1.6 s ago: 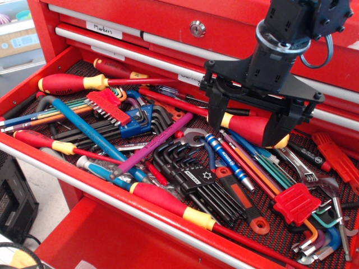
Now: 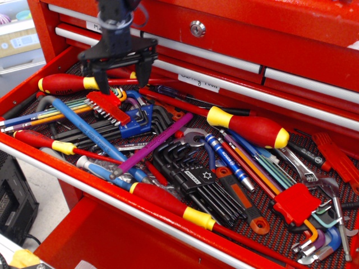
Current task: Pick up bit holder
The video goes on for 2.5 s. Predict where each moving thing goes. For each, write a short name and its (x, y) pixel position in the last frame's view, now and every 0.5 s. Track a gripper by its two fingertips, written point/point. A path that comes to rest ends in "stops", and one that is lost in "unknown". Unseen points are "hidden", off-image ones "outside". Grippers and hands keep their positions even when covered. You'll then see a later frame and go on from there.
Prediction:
red bit holder: (108, 109) (108, 109) (108, 109) (108, 109) (110, 100) (113, 81)
black robot gripper: (105, 94)/(142, 86) (100, 108)/(135, 98) (96, 119)/(131, 108) (96, 125)/(128, 113) (99, 117)/(125, 107) (101, 95)/(127, 89)

